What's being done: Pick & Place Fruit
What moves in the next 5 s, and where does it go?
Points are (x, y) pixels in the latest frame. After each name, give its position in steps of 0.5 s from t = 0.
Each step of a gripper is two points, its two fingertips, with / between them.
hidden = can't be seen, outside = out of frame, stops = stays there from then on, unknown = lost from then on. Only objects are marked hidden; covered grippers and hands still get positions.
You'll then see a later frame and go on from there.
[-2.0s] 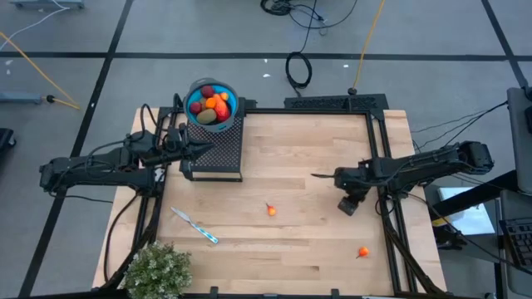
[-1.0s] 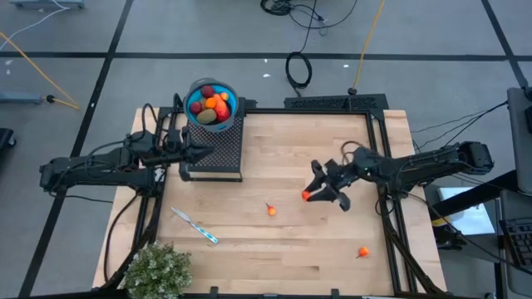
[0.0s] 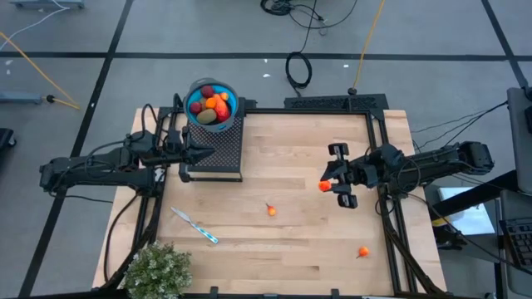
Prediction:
red-orange cherry: (324, 185) (309, 174) (298, 173) (301, 158) (303, 151) (300, 156) (299, 166) (299, 171) stops
robot's left gripper: (215, 149)/(215, 150) (215, 149)/(215, 150) (215, 149)/(215, 150) (216, 144)/(216, 145) (236, 147)/(235, 156) (270, 152)/(270, 165) (296, 158)/(297, 170) (304, 162)/(304, 175) (304, 164)/(304, 172) (306, 167)/(306, 173) (305, 172)/(305, 172)
robot's right gripper: (323, 189)/(322, 181) (310, 178)/(308, 171) (296, 177)/(296, 173) (298, 157)/(301, 154) (300, 154)/(302, 149) (297, 159)/(298, 154) (296, 169)/(296, 163) (297, 176)/(296, 170) stops

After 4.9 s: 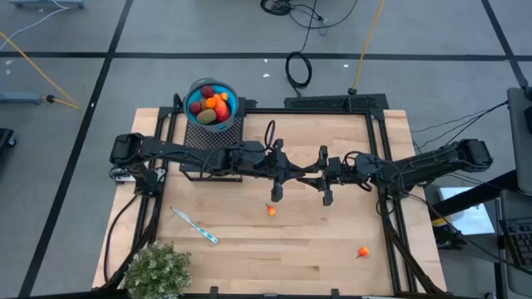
red-orange cherry: (299, 172) (297, 173) (278, 153) (243, 120) (225, 110) (219, 110) (217, 111) (219, 115) (219, 118) stops
robot's left gripper: (306, 172)/(306, 172) (305, 172)/(305, 172) (290, 151)/(290, 151) (250, 114)/(250, 114) (228, 99)/(228, 99) (218, 96)/(218, 96) (214, 99)/(214, 99) (223, 107)/(223, 107) stops
robot's right gripper: (297, 179)/(297, 173) (298, 185)/(296, 176) (299, 191)/(296, 180) (298, 190)/(297, 182) (297, 187)/(297, 186) (297, 186)/(297, 186) stops

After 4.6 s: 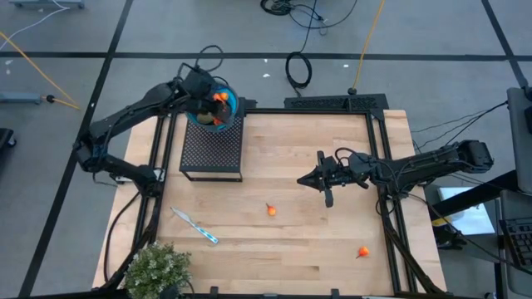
robot's left gripper: (220, 105)/(225, 107) (222, 112)/(223, 113) (220, 130)/(220, 131) (221, 151)/(221, 151) (219, 161)/(219, 162) (214, 166)/(214, 166) (210, 168)/(210, 168) stops
robot's right gripper: (297, 181)/(297, 181) (297, 183)/(297, 183) (304, 208)/(304, 208) (331, 244)/(331, 244) (356, 257)/(356, 257) (368, 261)/(368, 261) (370, 258)/(368, 254) (372, 261)/(365, 248) (367, 257)/(360, 244) (369, 257)/(362, 245) (365, 253)/(361, 246)

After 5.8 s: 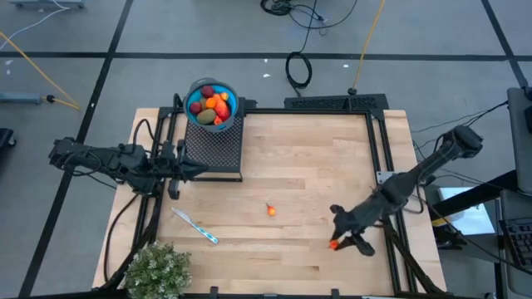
red-orange cherry: (333, 244) (327, 225) (355, 233) (383, 241) (359, 213) (334, 185) (313, 164) (304, 176) (296, 187) (293, 194) (293, 194)
robot's left gripper: (210, 168)/(210, 168) (209, 175)/(208, 176) (208, 179)/(208, 180) (208, 179)/(208, 180) (209, 178)/(209, 179) (225, 181)/(224, 182) (242, 181)/(241, 183) (270, 184)/(268, 194) (288, 184)/(286, 198) (297, 182)/(297, 195) (296, 180)/(295, 193)
robot's right gripper: (337, 251)/(333, 245) (328, 232)/(321, 226) (355, 229)/(349, 221) (382, 247)/(380, 239) (339, 209)/(337, 199) (311, 166)/(313, 161) (307, 165)/(311, 161) (292, 187)/(294, 182) (288, 195)/(288, 190) stops

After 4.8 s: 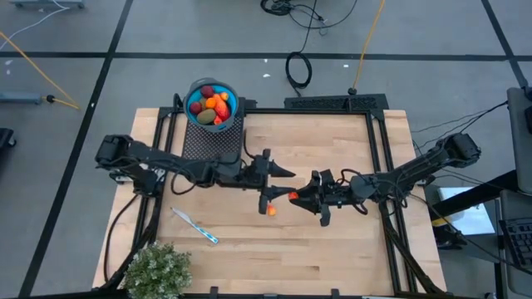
red-orange cherry: (293, 196) (293, 193) (293, 192) (292, 193) (290, 189) (281, 165) (264, 146) hidden hidden hidden hidden
robot's left gripper: (296, 176)/(296, 189) (296, 182)/(295, 192) (296, 187)/(296, 187) (295, 189)/(295, 189) (295, 188)/(295, 188) (286, 158)/(286, 158) (264, 136)/(264, 136) (248, 134)/(248, 134) (223, 114)/(223, 114) (220, 93)/(220, 93) (227, 88)/(227, 88)
robot's right gripper: (290, 200)/(289, 194) (290, 197)/(289, 192) (289, 196)/(289, 190) (290, 199)/(289, 192) (290, 202)/(289, 193) (289, 205)/(289, 197) (291, 204)/(291, 201) (293, 208)/(293, 208) (294, 209)/(294, 209) (292, 202)/(292, 201) (303, 194)/(303, 194)

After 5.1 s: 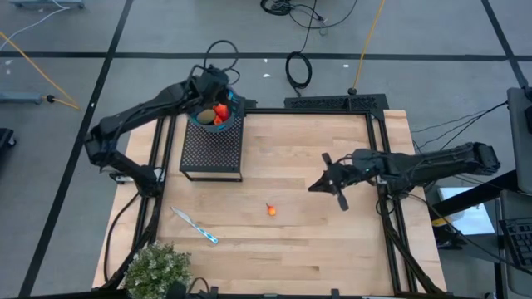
robot's left gripper: (228, 88)/(228, 88) (228, 90)/(228, 90) (232, 97)/(232, 97) (230, 97)/(232, 98) (229, 85)/(237, 90) (253, 136)/(256, 142) (270, 190)/(274, 194) (272, 209)/(277, 211) (271, 219)/(276, 217) (272, 210)/(277, 208) (270, 209)/(275, 207)
robot's right gripper: (307, 190)/(307, 190) (322, 184)/(322, 184) (323, 183)/(323, 183) (323, 184)/(323, 184) (324, 184)/(324, 184) (325, 187)/(325, 187) stops

